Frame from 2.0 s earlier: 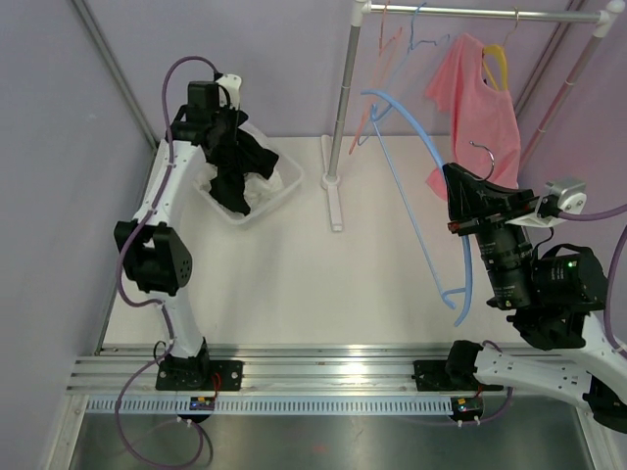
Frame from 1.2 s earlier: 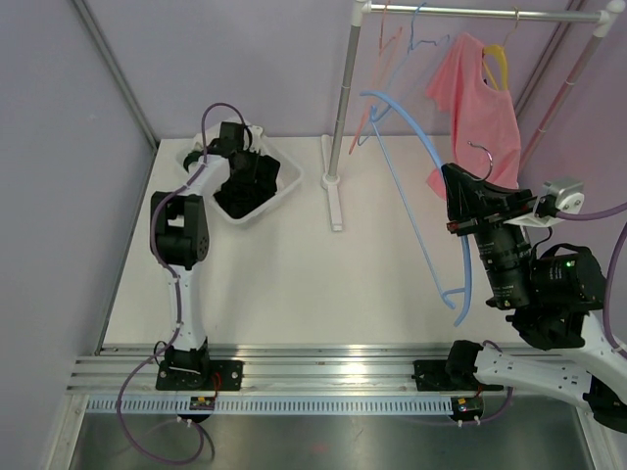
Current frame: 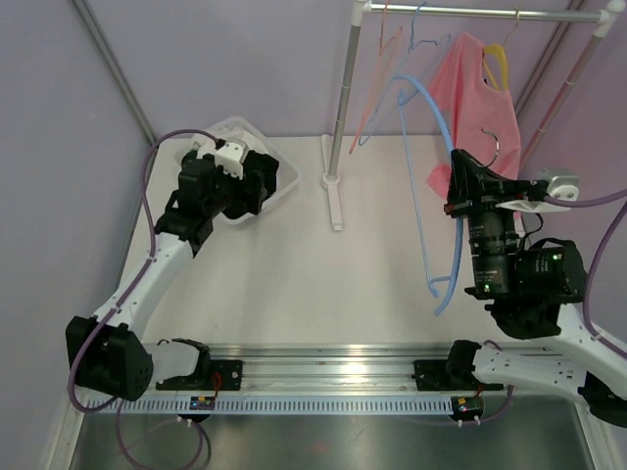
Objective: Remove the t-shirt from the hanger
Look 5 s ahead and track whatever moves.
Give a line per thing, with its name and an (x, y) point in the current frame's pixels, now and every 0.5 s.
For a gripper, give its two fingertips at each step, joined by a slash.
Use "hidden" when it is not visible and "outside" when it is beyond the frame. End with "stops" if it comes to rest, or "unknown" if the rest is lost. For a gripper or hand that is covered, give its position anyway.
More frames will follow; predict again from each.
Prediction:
thick blue plastic hanger: (433, 191) (441, 167) (455, 134) (432, 122) (417, 119) (410, 118) (412, 117) (425, 110) (423, 93) (416, 83) (414, 80)
thin blue wire hanger: (403, 80) (403, 80) (402, 80) (399, 80) (391, 80) (384, 80) (393, 80) (385, 80) (396, 80) (387, 80) (387, 80)
robot's left gripper: (233, 179)/(265, 191) (245, 185)/(277, 203) (250, 186)/(281, 204) (249, 185)/(280, 204) (249, 185)/(280, 204) (249, 186)/(280, 204) (250, 188)/(281, 207) stops
robot's right gripper: (455, 149)/(455, 149) (454, 125)/(455, 126) (478, 81)/(479, 82) (440, 69)/(441, 69) (417, 68)/(418, 68) (413, 66)/(414, 66) (412, 71)/(413, 70) (425, 55)/(426, 55) (426, 38)/(427, 38) (410, 28)/(411, 28) (410, 26)/(411, 26)

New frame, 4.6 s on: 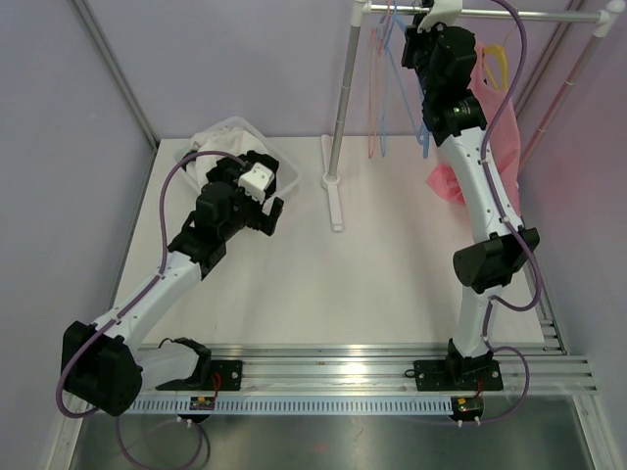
robot's right gripper: (409, 30)/(409, 29) (410, 27)/(410, 27) (410, 35)/(411, 35) (403, 45)/(420, 42) (406, 51)/(449, 44) (445, 53)/(495, 53) (494, 67)/(538, 72) (492, 60)/(519, 62) (493, 61)/(508, 62) (495, 59)/(506, 60) (500, 59)/(501, 59)

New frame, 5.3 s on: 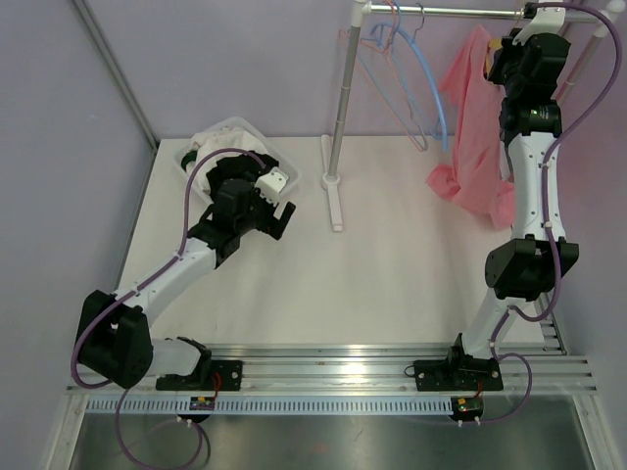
pink t-shirt: (475, 133) (470, 126) (465, 126) (470, 150) (474, 202) (472, 256) (463, 265) (433, 237) (408, 216) (365, 211) (352, 218)
yellow hanger: (493, 59) (491, 52) (488, 54) (499, 85) (502, 140) (489, 195) (471, 212) (441, 181) (417, 149) (343, 140) (311, 141)
robot's left gripper: (261, 198)/(289, 218) (261, 198)/(289, 218) (262, 198)/(290, 218) (263, 197)/(290, 218) (250, 188)/(281, 209) (249, 190)/(280, 212) (249, 189)/(280, 211) (246, 195)/(277, 220) (246, 193)/(278, 218) (246, 195)/(277, 221) (241, 202)/(273, 230)
robot's right gripper: (499, 53)/(500, 53) (498, 45)/(498, 45) (492, 47)/(493, 47) (506, 78)/(507, 79) (515, 126)/(516, 126) (502, 187)/(502, 187) (490, 212)/(492, 212) (453, 169)/(454, 168) (436, 139)/(437, 139) (351, 127)/(352, 126) (313, 129)/(314, 129)

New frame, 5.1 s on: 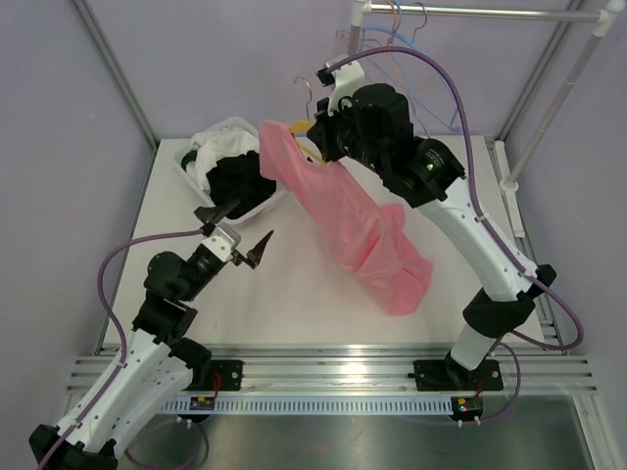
pink t-shirt: (351, 219) (350, 250) (341, 250) (335, 254) (328, 257) (324, 258) (323, 255) (321, 251) stops
yellow hanger: (308, 141) (304, 193) (287, 194) (277, 201) (262, 209) (257, 210) (258, 203) (258, 194) (257, 190) (267, 186) (271, 188)
robot's left gripper: (241, 201)/(273, 229) (255, 213)/(282, 247) (280, 225)/(301, 261) (275, 225)/(297, 261) (278, 227)/(298, 259) (287, 238)/(293, 248) (287, 236)/(287, 236) (266, 214)/(266, 214) (250, 207)/(250, 208) (245, 205)/(262, 227) (237, 194)/(262, 214)
robot's right gripper: (311, 132)/(312, 132) (308, 186)/(309, 186) (291, 185)/(291, 184) (281, 193)/(281, 193) (266, 203)/(267, 202) (261, 207)/(261, 206) (261, 200)/(262, 199) (262, 190)/(263, 190) (259, 188)/(260, 188) (270, 185)/(271, 185) (275, 188)/(276, 188)

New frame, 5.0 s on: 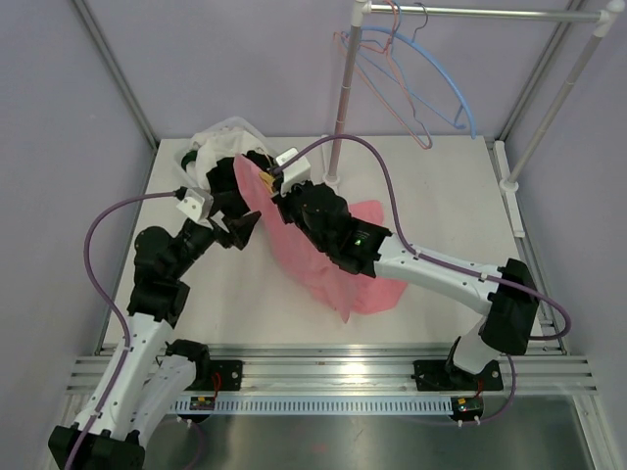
yellow hanger: (271, 188) (267, 194) (263, 199) (262, 202) (262, 206) (265, 208) (270, 206) (268, 203) (267, 202) (275, 205) (291, 205)
robot's left gripper: (234, 193)/(260, 211) (223, 186)/(244, 194) (231, 189)/(249, 197) (237, 188)/(247, 193) (243, 188)/(243, 189) (239, 186)/(239, 186) (231, 184)/(251, 194) (238, 187)/(259, 201) (246, 192)/(246, 192) stops
robot's right gripper: (276, 186)/(277, 186) (270, 192)/(271, 191) (268, 198)/(268, 198) (267, 200)/(267, 200) (268, 204)/(269, 204) (270, 209)/(271, 208) (281, 200)/(281, 200) (275, 197)/(275, 196) (272, 200)/(273, 199) (283, 207)/(284, 206) (301, 208)/(301, 207)

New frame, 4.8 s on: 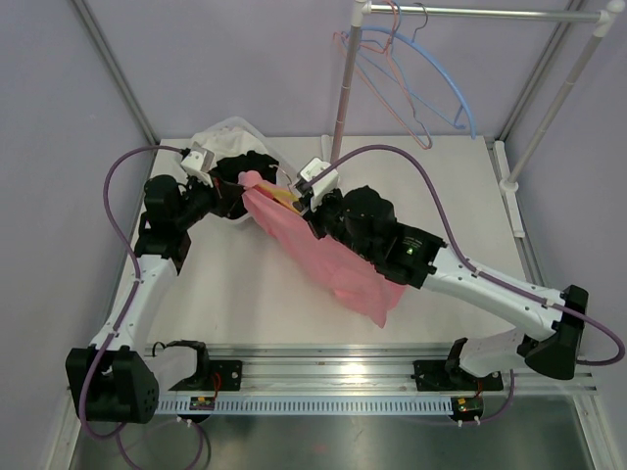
pink t-shirt: (333, 251) (337, 255) (339, 255) (342, 265) (339, 264) (328, 256) (320, 256) (315, 257) (315, 256) (318, 255) (321, 254)
yellow hanger: (287, 202) (297, 211) (307, 218) (317, 233) (314, 229) (289, 211) (275, 210) (266, 209) (261, 206) (258, 202) (254, 199)
robot's left gripper: (243, 186)/(243, 186) (243, 189)/(244, 189) (246, 188)/(246, 188) (230, 184)/(237, 185) (216, 185)/(243, 201) (261, 214)/(282, 253) (279, 224)/(297, 262) (287, 235)/(294, 249) (294, 244)/(298, 254) (291, 239)/(291, 239) (265, 214)/(265, 214)
robot's right gripper: (297, 202)/(297, 201) (307, 214)/(308, 214) (319, 222)/(319, 221) (337, 232)/(337, 231) (331, 221)/(331, 221) (296, 204)/(296, 204) (282, 204)/(283, 203) (272, 205)/(273, 204) (268, 204)/(269, 203) (269, 202)/(270, 201) (262, 197)/(263, 197)

